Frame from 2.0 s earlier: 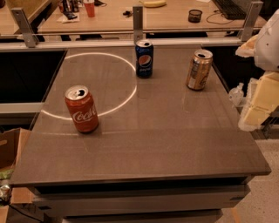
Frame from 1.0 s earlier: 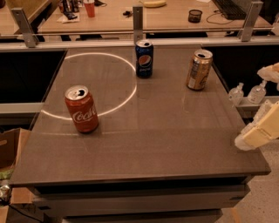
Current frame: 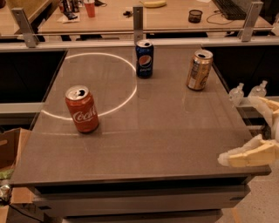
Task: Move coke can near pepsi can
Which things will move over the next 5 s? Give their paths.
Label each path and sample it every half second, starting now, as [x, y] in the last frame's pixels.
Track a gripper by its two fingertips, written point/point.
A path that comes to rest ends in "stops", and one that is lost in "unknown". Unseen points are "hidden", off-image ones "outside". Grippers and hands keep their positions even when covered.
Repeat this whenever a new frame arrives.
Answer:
robot gripper: [220, 160]/[249, 99] [209, 154]/[236, 90] [206, 149]/[233, 85] [188, 157]/[220, 91] [167, 162]/[204, 95] [146, 162]/[187, 98] [127, 159]/[171, 99] [122, 157]/[167, 98] [100, 153]/[148, 98] [79, 148]/[129, 98] [67, 142]/[119, 95]

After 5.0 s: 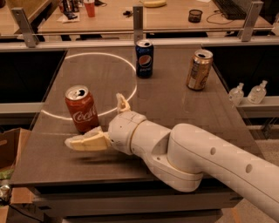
red coke can: [82, 109] [82, 109] [82, 109] [79, 108] [86, 107] [99, 106] [111, 105] [138, 98] [161, 91] [176, 87] [177, 86]
robot gripper: [67, 142]/[119, 95] [59, 137]/[111, 90] [54, 126]/[98, 88] [55, 116]/[87, 89] [65, 111]/[92, 89] [78, 110]/[106, 88] [92, 108]/[119, 88] [119, 100]/[147, 81] [142, 93]/[172, 76] [157, 88]/[187, 72] [158, 86]/[189, 72]

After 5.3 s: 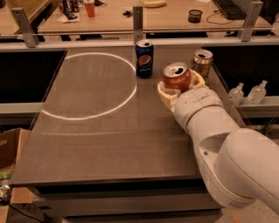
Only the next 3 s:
red coke can: [178, 86] [180, 81] [178, 76] [173, 74] [168, 72] [165, 71] [164, 71]
robot gripper: [159, 85]/[190, 71] [162, 80]/[192, 68] [162, 75]/[191, 64] [158, 71]/[187, 64] [154, 69]/[182, 64] [151, 67]/[179, 63] [150, 66]/[177, 63]

